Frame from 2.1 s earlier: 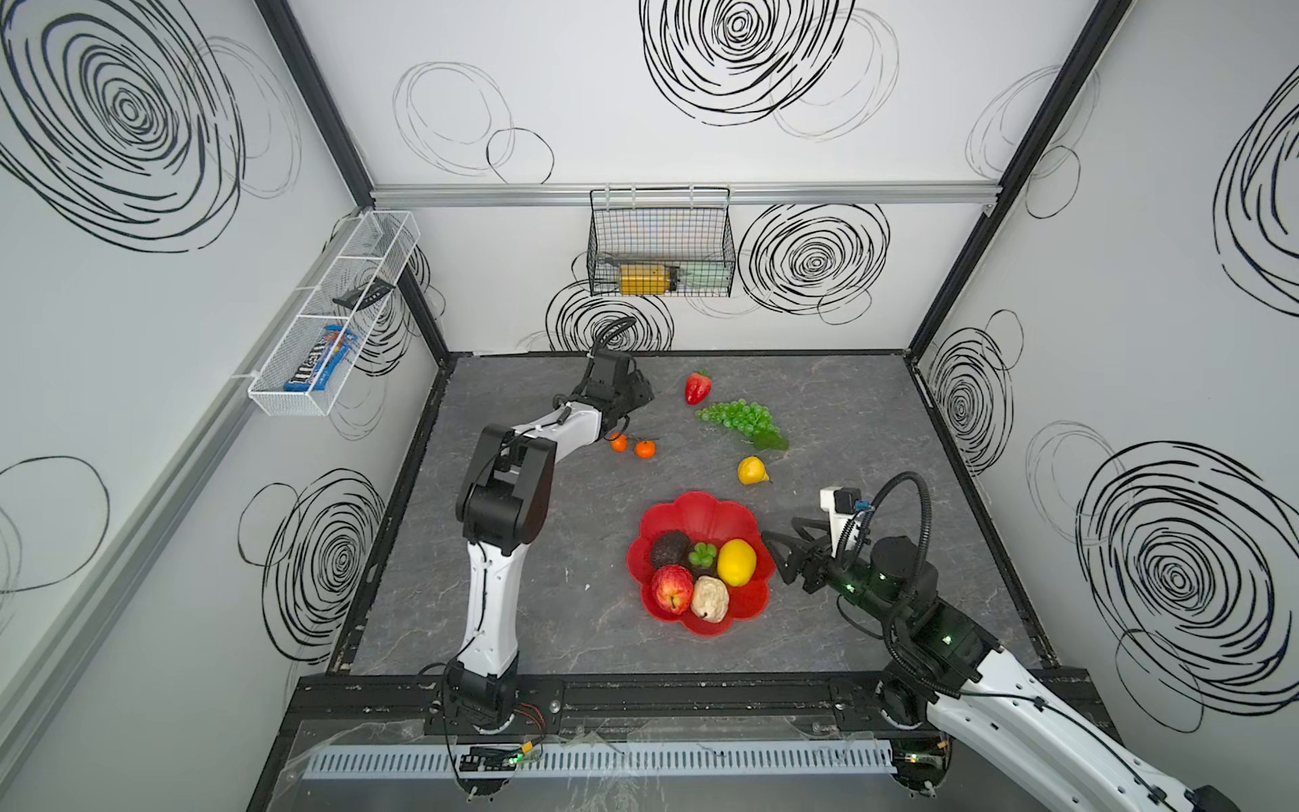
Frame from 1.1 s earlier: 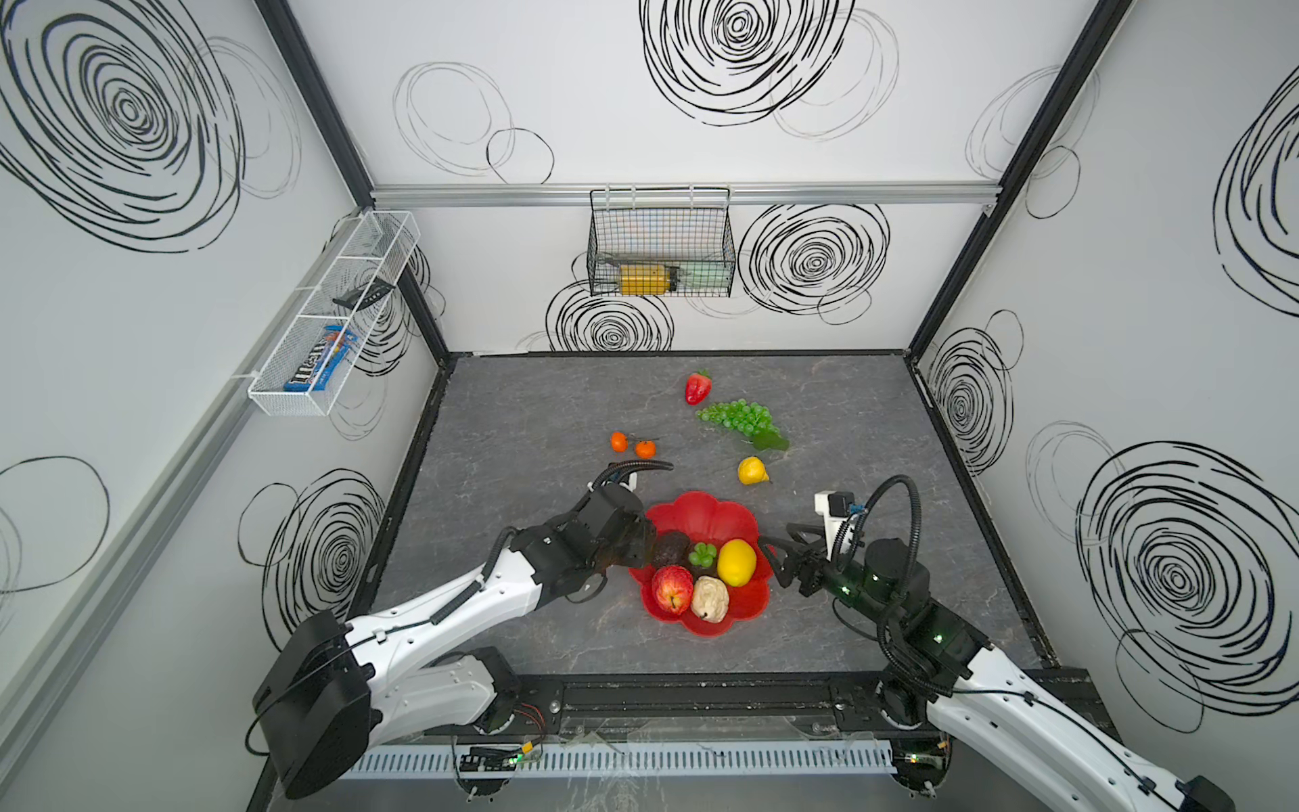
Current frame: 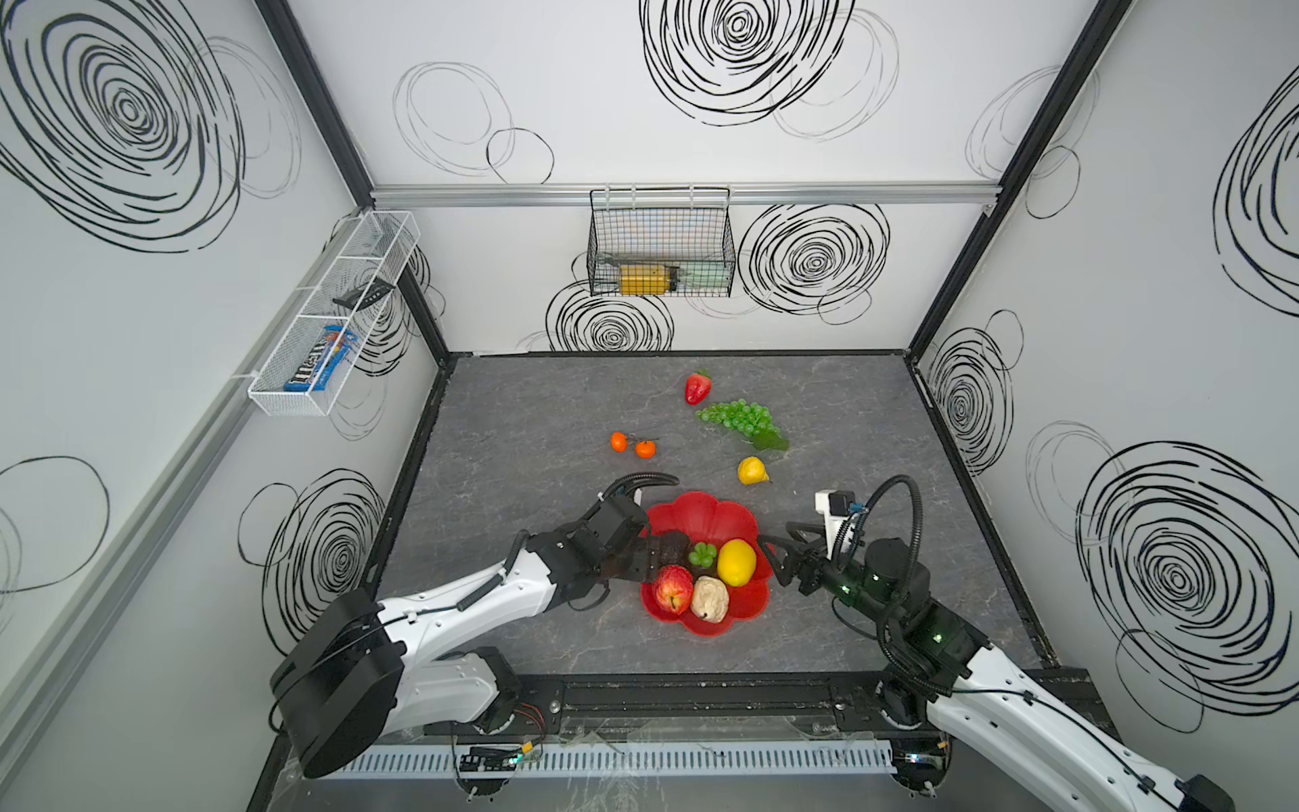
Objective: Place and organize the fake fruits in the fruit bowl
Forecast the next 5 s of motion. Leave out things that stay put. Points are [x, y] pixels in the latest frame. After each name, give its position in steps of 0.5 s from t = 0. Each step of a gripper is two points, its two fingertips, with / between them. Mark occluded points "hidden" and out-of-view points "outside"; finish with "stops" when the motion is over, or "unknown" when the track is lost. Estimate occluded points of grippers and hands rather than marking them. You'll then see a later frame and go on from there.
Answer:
red strawberry: [698, 388] [698, 388] [698, 388] [698, 388] [698, 388] [697, 389] [693, 394] [702, 417] [712, 465] [709, 505] [695, 517]
robot's left gripper: [624, 547]/[660, 551] [598, 509]/[642, 513] [566, 525]/[610, 531] [575, 519]/[620, 532] [576, 518]/[621, 531] [575, 517]/[621, 530] [575, 517]/[620, 530] [576, 518]/[620, 531] [634, 483]/[666, 492] [671, 475]/[694, 482] [681, 490]/[693, 493]
robot's right gripper: [759, 537]/[787, 527] [753, 506]/[787, 497] [709, 423]/[740, 423] [685, 386]/[714, 387] [688, 373]/[716, 375] [684, 379]/[710, 381] [686, 386]/[706, 387] [690, 402]/[710, 399] [702, 475]/[722, 458] [696, 519]/[714, 495] [686, 529]/[705, 503]

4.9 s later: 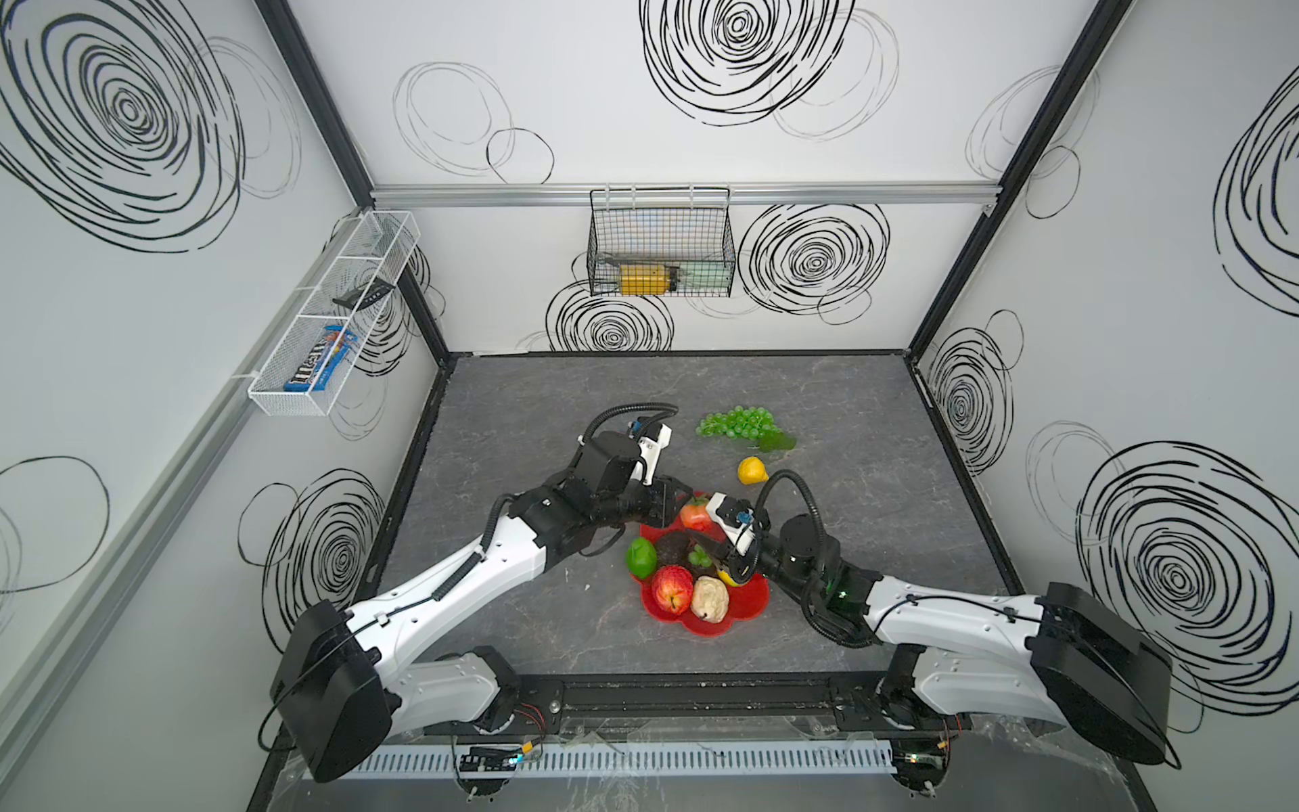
red strawberry: [696, 516] [692, 520] [692, 522] [692, 519] [695, 519] [697, 523] [675, 506] [660, 513] stops
robot's left gripper: [679, 490]/[692, 493] [686, 493]/[695, 495] [690, 497]/[697, 499] [694, 499]/[695, 500] [689, 493]/[691, 493] [700, 510]/[702, 511] [673, 488]/[675, 488] [655, 501]/[656, 500] [649, 503]/[656, 501] [645, 502]/[654, 498] [623, 474]/[643, 470]
robot's right gripper: [687, 527]/[705, 502] [684, 533]/[702, 506] [683, 534]/[701, 507] [683, 534]/[705, 504] [729, 506]/[772, 478] [789, 499]/[833, 496] [787, 506]/[830, 503] [786, 510]/[828, 507] [786, 511]/[827, 507] [786, 511]/[827, 507] [781, 483]/[824, 483]

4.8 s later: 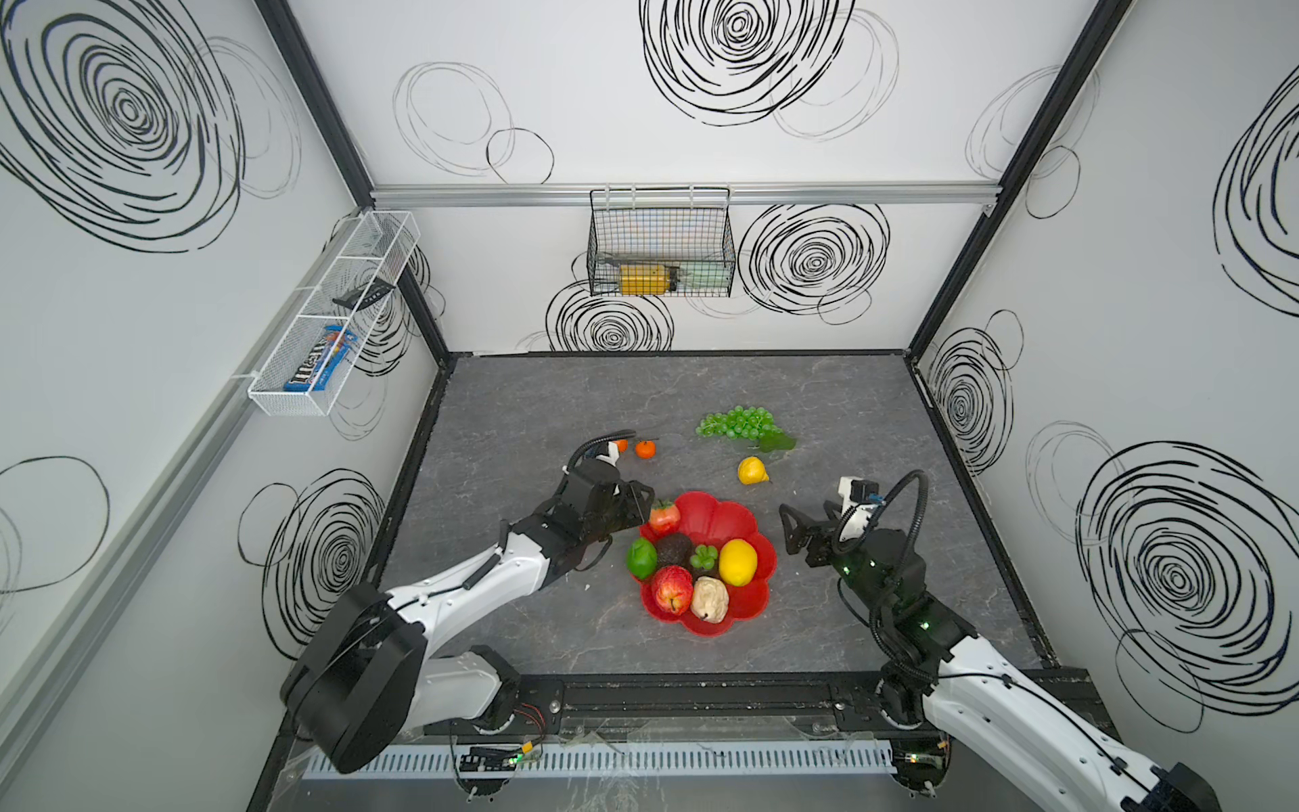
small yellow pear: [753, 471] [753, 471] [753, 471] [753, 467] hidden hidden hidden [745, 445] [714, 466] [712, 470] [710, 475]
robot's left gripper: [638, 495]/[652, 491] [582, 493]/[607, 489] [570, 517]/[597, 516] [571, 511]/[599, 511] [570, 511]/[599, 511] [570, 510]/[600, 510] [572, 511]/[602, 511] [610, 506]/[639, 515] [674, 488]/[704, 508] [691, 469]/[724, 489] [693, 463]/[729, 484]
robot's right gripper: [784, 505]/[826, 503] [768, 462]/[811, 465] [756, 466]/[795, 469] [750, 469]/[787, 469] [739, 465]/[773, 462] [734, 462]/[764, 459] [737, 463]/[762, 462] [739, 431]/[756, 437] [710, 451]/[716, 462] [712, 459]/[715, 470] [709, 465]/[711, 477]

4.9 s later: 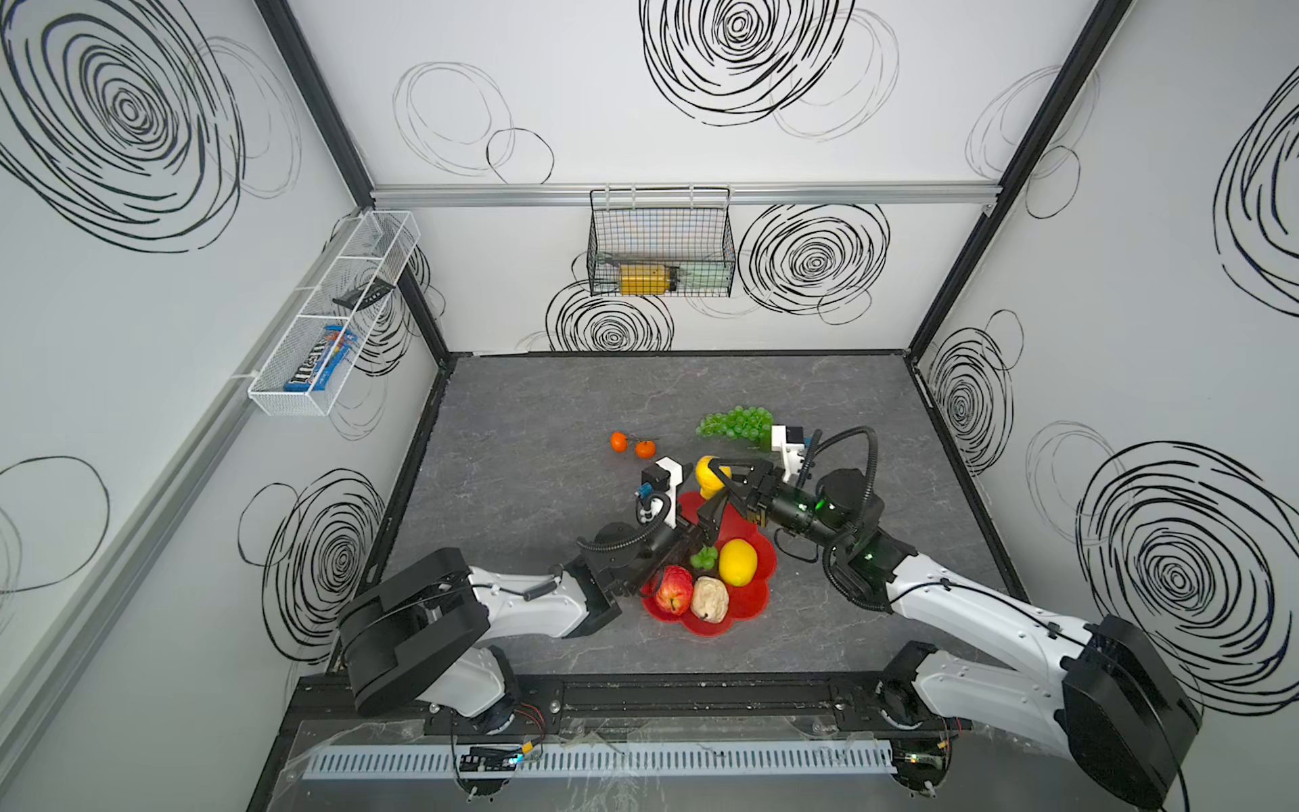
small yellow pear: [710, 475] [707, 477] [700, 477] [717, 518] [757, 581] hidden hidden hidden [745, 597] stops
robot's left gripper: [693, 464]/[729, 486] [700, 465]/[727, 483] [693, 466]/[718, 481] [706, 510]/[729, 530] [742, 572]/[760, 602] [736, 585]/[752, 617] [736, 583]/[753, 615] [736, 579]/[754, 615] [740, 545]/[765, 581] [617, 431]/[654, 434] [631, 416]/[668, 420]
robot's right gripper: [710, 464]/[712, 476] [706, 468]/[709, 480] [724, 463]/[735, 480] [816, 469]/[845, 480] [810, 498]/[842, 508] [809, 510]/[840, 520] stops

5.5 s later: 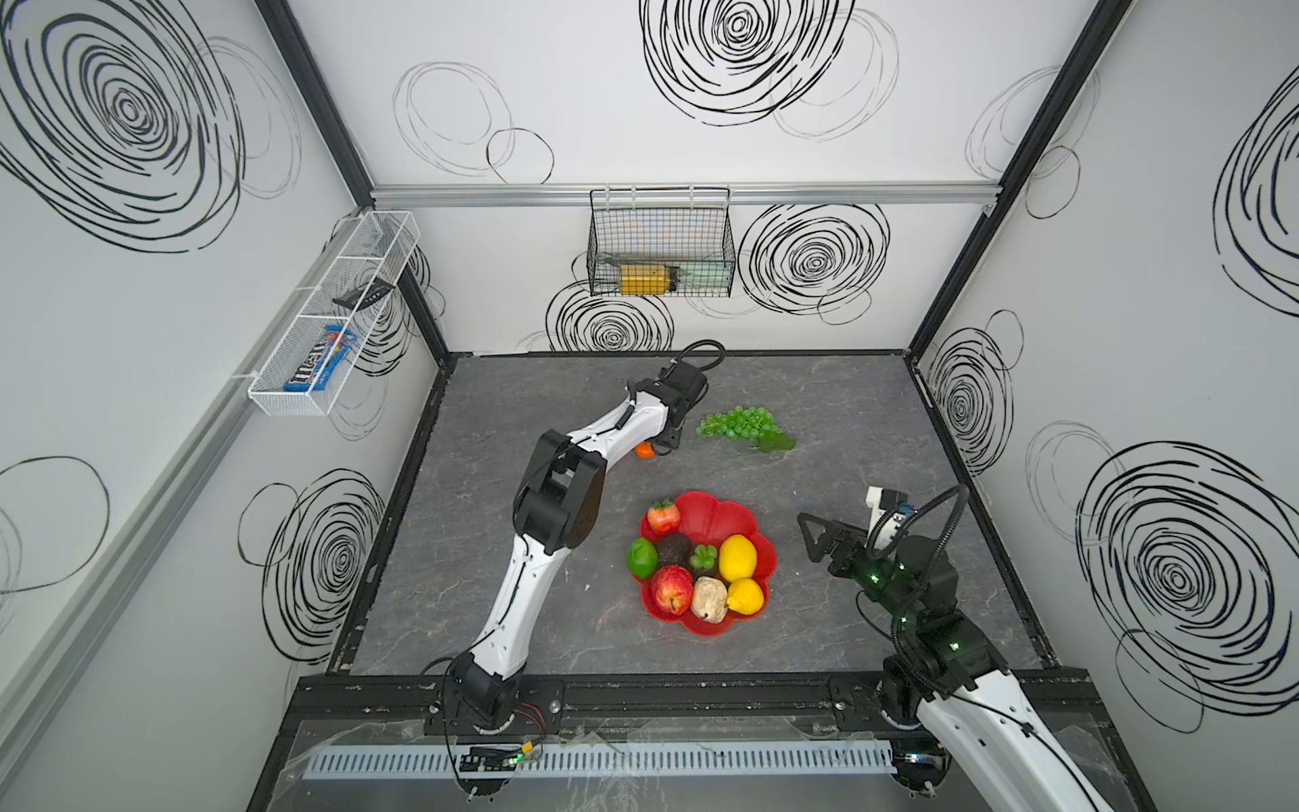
pair of small oranges on a stem: [633, 447] [631, 455] hidden [635, 461] hidden hidden hidden [688, 510] [701, 538] [711, 557] [709, 560]
robot's left gripper: [634, 427]/[663, 435] [619, 444]/[642, 452] [614, 451]/[642, 456] [628, 451]/[653, 456] [615, 468]/[630, 471] [623, 464]/[627, 464] [615, 465]/[616, 465] [665, 508]/[667, 508] [689, 563]/[690, 564] [689, 566]/[690, 567] [683, 556]/[688, 565]

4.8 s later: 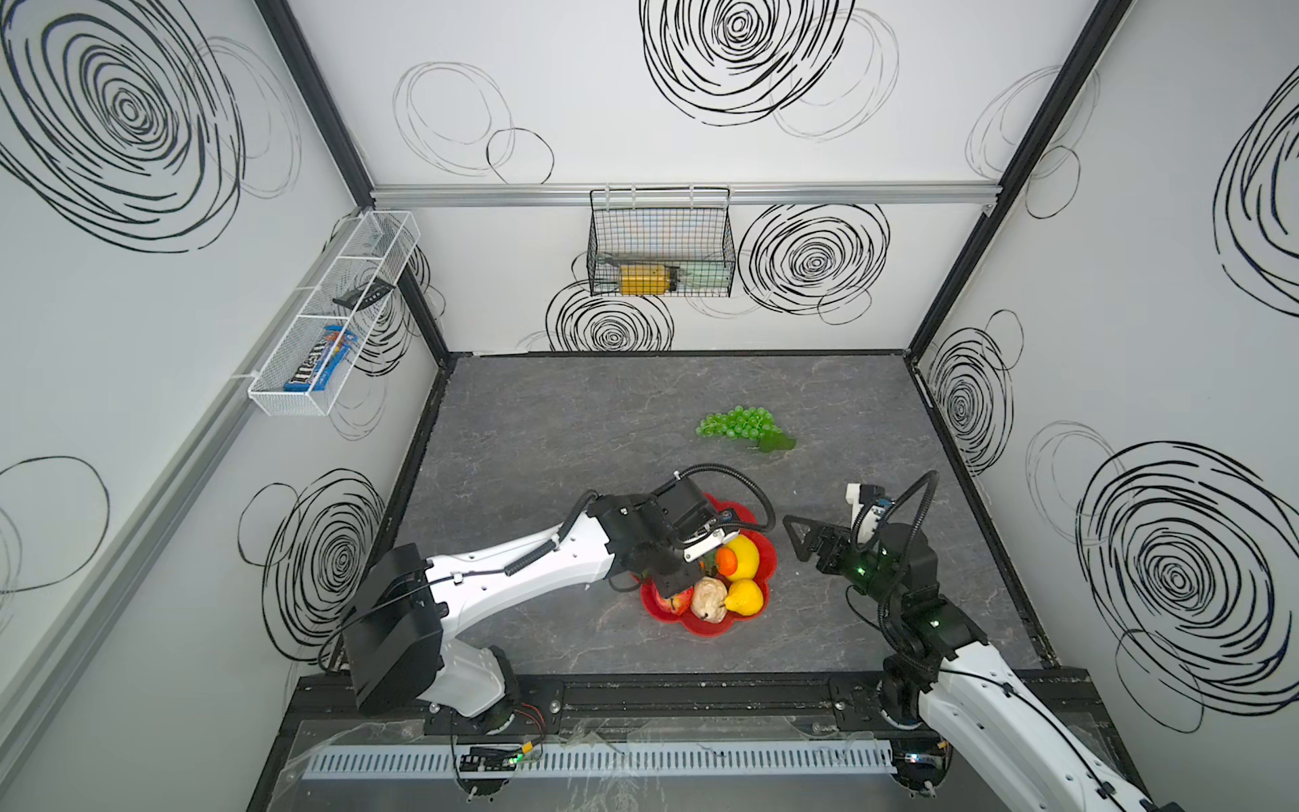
robot's left gripper: [688, 564]/[689, 566] [681, 551]/[688, 566] [678, 528]/[693, 551] [575, 494]/[607, 495] [528, 517]/[559, 508] [529, 512]/[568, 501] stops
robot's right gripper: [785, 520]/[815, 526] [786, 519]/[816, 525] [789, 510]/[821, 516] [796, 469]/[830, 481] [781, 445]/[817, 458] [772, 433]/[812, 443] [757, 439]/[796, 445] [773, 440]/[802, 444] [773, 442]/[785, 444] [780, 441]/[781, 441] [787, 434]/[787, 434]

